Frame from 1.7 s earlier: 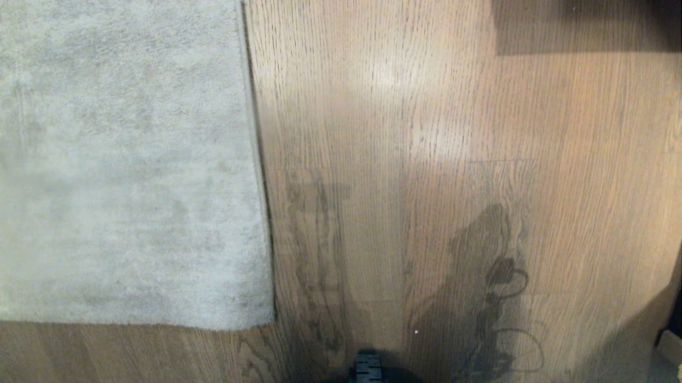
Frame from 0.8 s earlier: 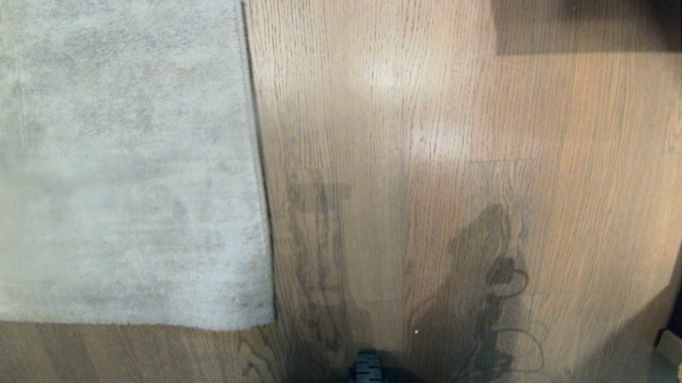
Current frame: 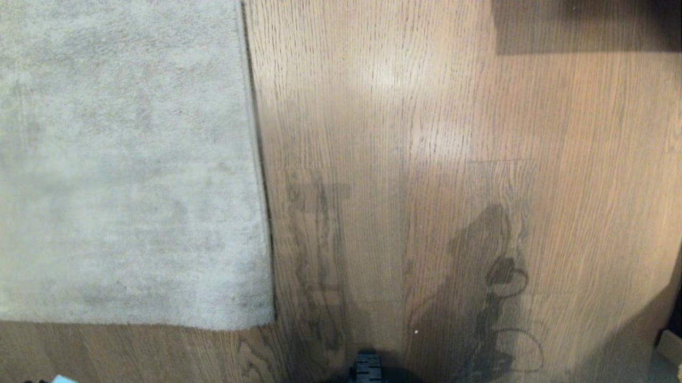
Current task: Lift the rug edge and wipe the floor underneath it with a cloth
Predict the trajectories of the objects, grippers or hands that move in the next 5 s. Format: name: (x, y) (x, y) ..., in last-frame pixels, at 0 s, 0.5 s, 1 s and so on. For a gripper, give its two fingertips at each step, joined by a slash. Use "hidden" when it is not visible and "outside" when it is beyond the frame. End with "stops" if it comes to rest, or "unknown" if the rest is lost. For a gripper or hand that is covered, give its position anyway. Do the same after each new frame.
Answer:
robot's left gripper: outside outside (177, 340)/(178, 340) (205, 319)/(216, 321) (210, 299)/(245, 304) (226, 274)/(269, 281) (241, 261)/(284, 269) (234, 260)/(278, 270) (211, 258)/(258, 273) (209, 252)/(257, 266) (207, 239)/(256, 251)

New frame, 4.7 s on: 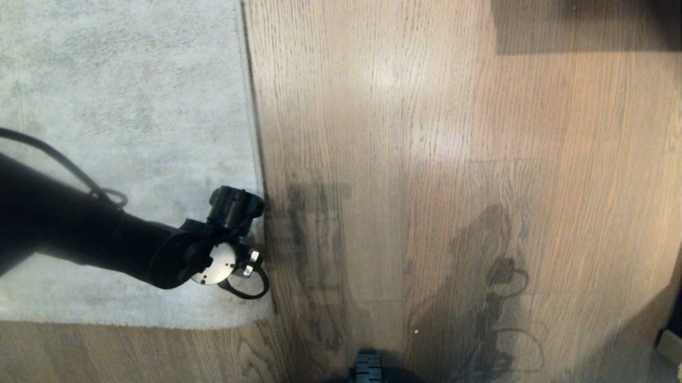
robot's left gripper: (209, 248)/(257, 261) (207, 236)/(256, 247) (210, 236)/(259, 247) (213, 239)/(264, 253) (222, 232)/(274, 246) (235, 225)/(284, 236) (233, 223)/(280, 235) (211, 221)/(260, 236) (193, 220)/(244, 237) (179, 209)/(232, 229) (167, 214)/(222, 238)

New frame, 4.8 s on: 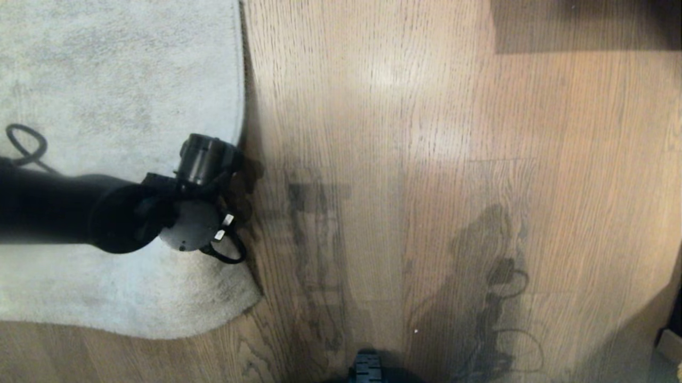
light grey rug: (121, 165) (110, 158) (114, 162) (116, 162) (116, 161) (116, 161) (116, 160) (116, 159) (115, 156) (113, 151) (110, 147)
robot's left gripper: (170, 206)/(224, 228) (164, 231)/(218, 257) (166, 254)/(221, 281) (163, 274)/(217, 303) (158, 276)/(211, 302) (168, 278)/(213, 299) (195, 286)/(198, 288) (195, 286)/(199, 288) (182, 279)/(187, 281) (163, 264)/(168, 266) (129, 255)/(135, 257)

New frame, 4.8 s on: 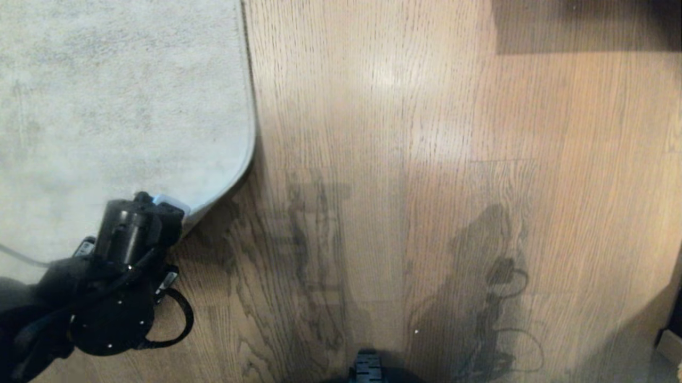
light grey rug: (111, 148) (109, 146) (107, 144) (106, 144) (111, 148) (118, 154) (118, 157) (119, 161) stops
robot's left gripper: (145, 257)/(150, 259) (112, 252)/(118, 253) (95, 253)/(102, 254) (96, 256)/(102, 258) (96, 259)/(103, 260) (95, 260)/(102, 262) (94, 260)/(101, 262) (89, 259)/(96, 260) (60, 264)/(67, 265) (59, 267)/(67, 268) (69, 267)/(76, 268)

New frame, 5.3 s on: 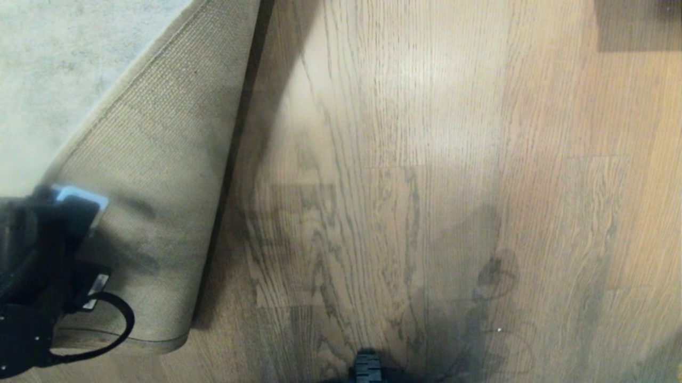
orange and grey cloth: hidden hidden hidden hidden hidden (662, 313) (606, 296) (522, 270) (439, 285) (357, 293) (314, 304)
robot's left gripper: (74, 267)/(82, 269) (94, 269)/(100, 271) (106, 281)/(112, 283) (113, 281)/(119, 283) (120, 281)/(125, 284) (125, 282)/(131, 285) stops
robot's right gripper: outside outside outside outside outside outside (621, 288)/(626, 281) (515, 266)/(519, 259) (434, 299)/(437, 290) (353, 305)/(358, 296) (305, 326)/(312, 316)

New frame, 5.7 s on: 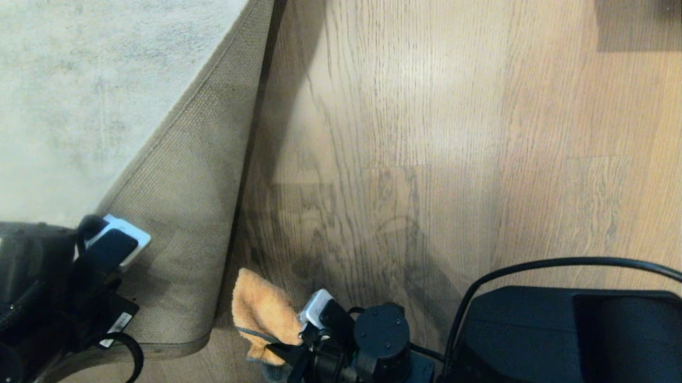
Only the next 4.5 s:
orange and grey cloth: (267, 322) (268, 318) (273, 315) (280, 303) (289, 290) (302, 278) (318, 267) (344, 257) (386, 248) (358, 266)
robot's right gripper: (270, 335)/(277, 326) (272, 329)/(279, 321) (276, 329)/(282, 322) (282, 319)/(288, 313) (291, 301)/(297, 296) (302, 289)/(308, 285) (318, 281)/(324, 277) (351, 263)/(357, 260) (394, 257)/(400, 254) (361, 277)/(368, 272)

